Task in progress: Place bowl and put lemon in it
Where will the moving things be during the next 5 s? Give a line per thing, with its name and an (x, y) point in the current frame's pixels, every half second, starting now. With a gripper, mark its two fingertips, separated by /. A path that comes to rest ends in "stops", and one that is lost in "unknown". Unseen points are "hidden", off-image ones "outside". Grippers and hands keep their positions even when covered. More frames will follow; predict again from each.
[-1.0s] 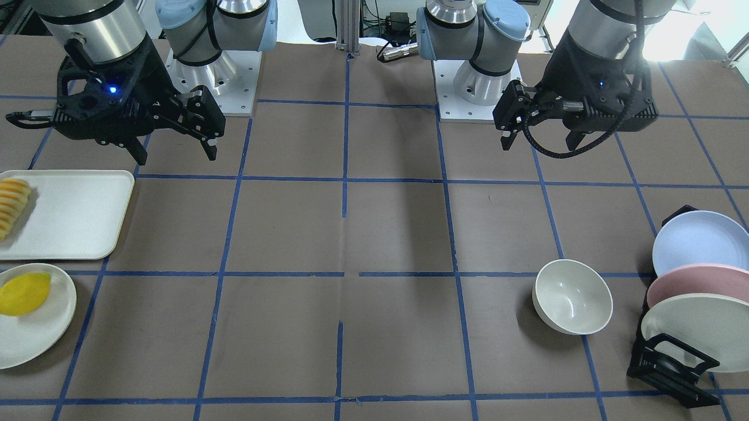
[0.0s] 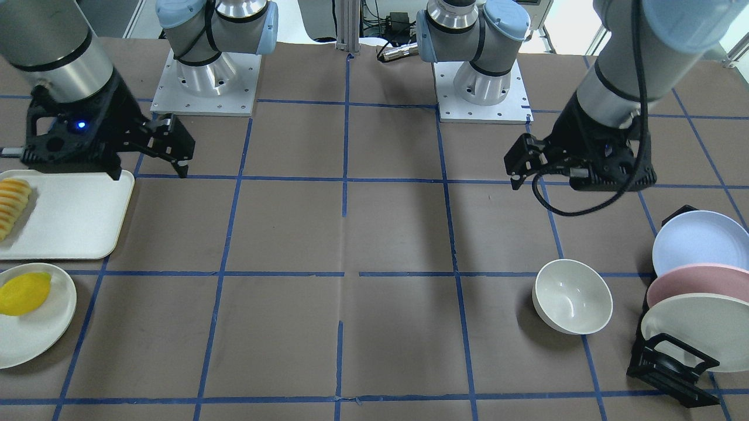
white bowl: (572, 297) (572, 297) (572, 297) (572, 297) (572, 297) (570, 297) (565, 295) (549, 287) (448, 271) (391, 267) (353, 267)
yellow lemon: (22, 294) (22, 294) (22, 293) (22, 290) (21, 287) (21, 285) (18, 284) (6, 283) (24, 275) (90, 268) (167, 262)
robot's left gripper: (571, 185)/(516, 185) (613, 254)/(564, 254) (629, 288)/(582, 284) (623, 293)/(579, 290) (616, 294)/(574, 292) (607, 296)/(573, 294) (592, 297)/(591, 297) (586, 290)/(586, 290) (484, 277)/(484, 277) (408, 272)/(408, 272) (385, 271)/(385, 271)
robot's right gripper: (183, 174)/(122, 177) (86, 214)/(32, 214) (38, 260)/outside (30, 293)/outside (37, 301)/(1, 286) (40, 299)/(8, 286) (36, 298)/(10, 288) (9, 303)/outside (39, 290)/(2, 287) (113, 276)/(74, 278) (193, 269)/(156, 270)

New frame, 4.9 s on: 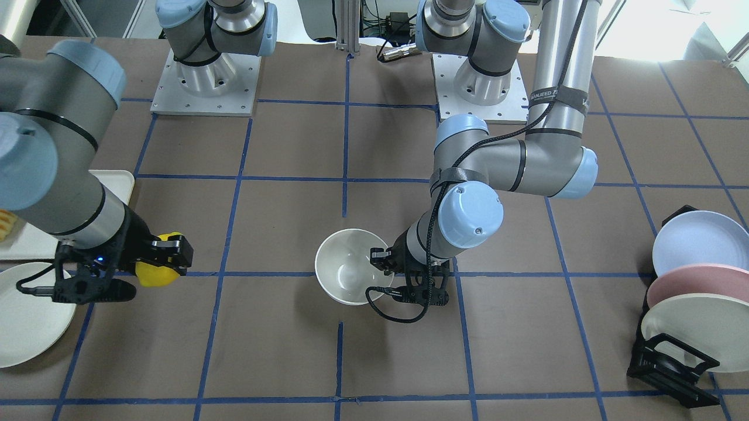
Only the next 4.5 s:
yellow lemon: (159, 261) (217, 267) (274, 272) (332, 278) (338, 278) (344, 278) stops
robot's left gripper: (388, 271)/(388, 271) (385, 275)/(375, 273) (451, 264)/(406, 260) (533, 207)/(479, 201) (548, 174)/(491, 166) (545, 163)/(488, 154) (549, 158)/(492, 150) (557, 155)/(499, 148) (558, 154)/(499, 147) (563, 148)/(504, 143)
robot's right gripper: (184, 269)/(147, 271) (244, 270)/(209, 268) (294, 272)/(260, 269) (348, 277)/(317, 273) (363, 272)/(333, 268) (362, 269)/(329, 263) (361, 256)/(316, 248) (273, 204)/(217, 195) (222, 132)/(160, 128) (224, 118)/(163, 117)

